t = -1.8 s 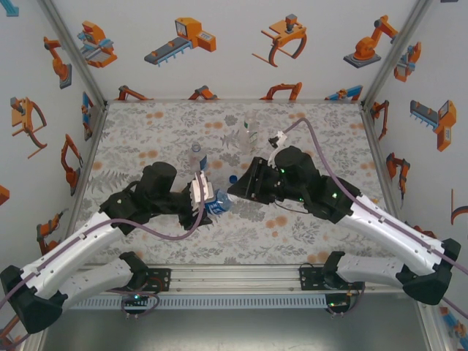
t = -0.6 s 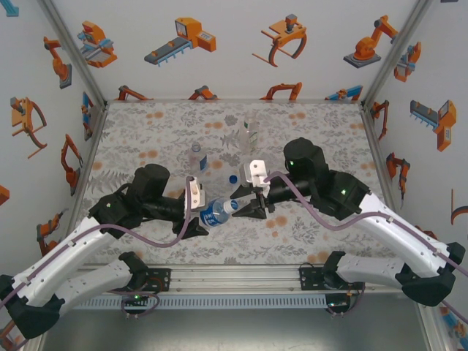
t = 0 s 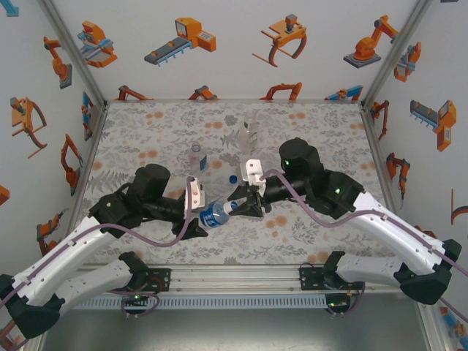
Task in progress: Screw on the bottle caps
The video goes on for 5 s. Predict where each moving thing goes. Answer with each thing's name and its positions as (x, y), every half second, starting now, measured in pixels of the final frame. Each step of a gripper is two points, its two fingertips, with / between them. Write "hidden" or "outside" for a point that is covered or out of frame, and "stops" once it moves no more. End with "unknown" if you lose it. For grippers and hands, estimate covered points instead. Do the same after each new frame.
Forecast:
robot's left gripper: (214, 211)/(214, 228) (214, 211)/(213, 229) (213, 205)/(214, 222) (215, 200)/(217, 217) (217, 202)/(218, 220) (217, 209)/(216, 227) (216, 210)/(216, 228) (216, 210)/(215, 228) (214, 206)/(215, 224) (213, 202)/(215, 219) (217, 202)/(218, 220)
robot's right gripper: (225, 209)/(223, 195) (224, 207)/(223, 195) (225, 184)/(230, 181) (235, 175)/(241, 180) (230, 183)/(237, 173) (231, 210)/(229, 192) (229, 209)/(227, 195) (228, 207)/(226, 196) (226, 190)/(228, 184) (231, 179)/(237, 182) (232, 168)/(242, 166)

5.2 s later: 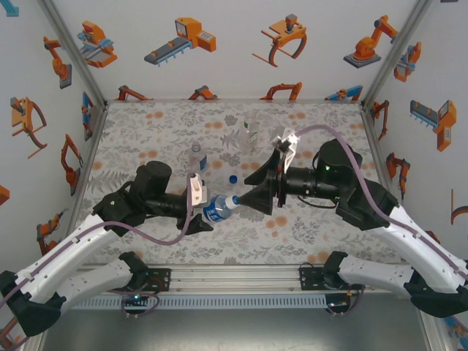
blue-label water bottle: (217, 209) (217, 211) (217, 213) (216, 214) (216, 211) (215, 208) (219, 203) (244, 186) (271, 154) (281, 136) (285, 137)
white and blue bottle cap: (233, 201) (233, 203) (233, 206) (233, 207) (232, 204) (231, 200) (230, 197) hidden hidden hidden (289, 124)
robot's left gripper: (219, 205)/(218, 223) (219, 210)/(217, 228) (219, 212)/(217, 229) (218, 212)/(217, 229) (218, 213)/(217, 231) (215, 207)/(216, 224) (214, 201)/(216, 218) (209, 187)/(216, 217) (183, 171)/(205, 187) (176, 169)/(201, 179) (174, 169)/(199, 179)
robot's right gripper: (238, 183)/(243, 169) (236, 214)/(233, 194) (231, 211)/(228, 195) (230, 212)/(227, 197) (227, 207)/(226, 197) (227, 185)/(233, 184) (231, 176)/(238, 180) (251, 164)/(259, 165) (271, 127)/(280, 127) (280, 111)/(287, 111) (282, 114)/(290, 114)

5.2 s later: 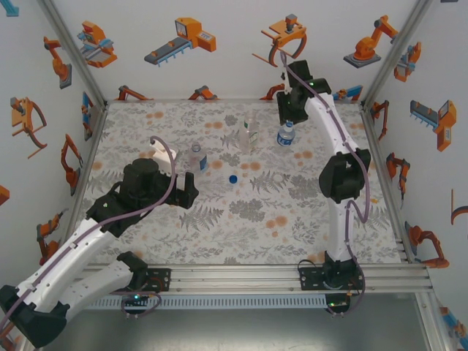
clear green-label bottle: (249, 135) (249, 135) (249, 135) (249, 135) (247, 137) (240, 146) (231, 168) (221, 183) (216, 184) (213, 183) (210, 182)
robot's left gripper: (174, 169)/(199, 179) (173, 169)/(198, 179) (174, 170)/(199, 180) (174, 170)/(199, 180) (178, 171)/(202, 182) (183, 168)/(205, 181) (199, 167)/(212, 193) (213, 176)/(219, 205) (218, 184)/(220, 207) (221, 187)/(221, 206) (222, 187)/(222, 204)
robot's right gripper: (281, 112)/(292, 111) (269, 107)/(286, 106) (243, 118)/(259, 112) (238, 116)/(252, 109) (239, 123)/(250, 118) (237, 124)/(247, 116) (222, 168)/(226, 154) (215, 181)/(215, 166) (210, 179)/(209, 164) (208, 180)/(205, 165) (207, 179)/(205, 164)

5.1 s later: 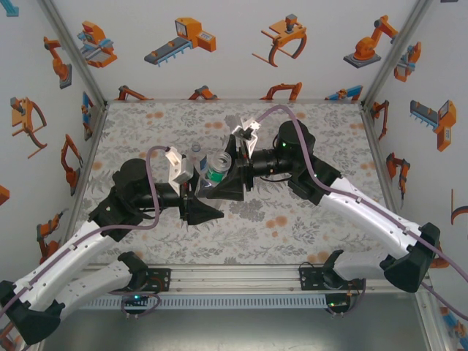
clear green-label bottle: (210, 182) (209, 184) (208, 185) (207, 187) (211, 186) (211, 186) (211, 186) (209, 186) (204, 187) stops
robot's left gripper: (222, 187)/(222, 204) (219, 190)/(221, 205) (214, 193)/(217, 208) (211, 192)/(215, 206) (214, 192)/(218, 206) (214, 192)/(219, 206) (214, 192)/(219, 206) (213, 192)/(218, 205) (206, 193)/(211, 206) stops
robot's right gripper: (207, 179)/(205, 164) (216, 173)/(222, 150) (250, 146)/(265, 139) (272, 160)/(288, 160) (271, 171)/(286, 173) (273, 165)/(285, 167) (275, 166)/(284, 167) (257, 185)/(267, 185) (241, 208)/(252, 207) stops

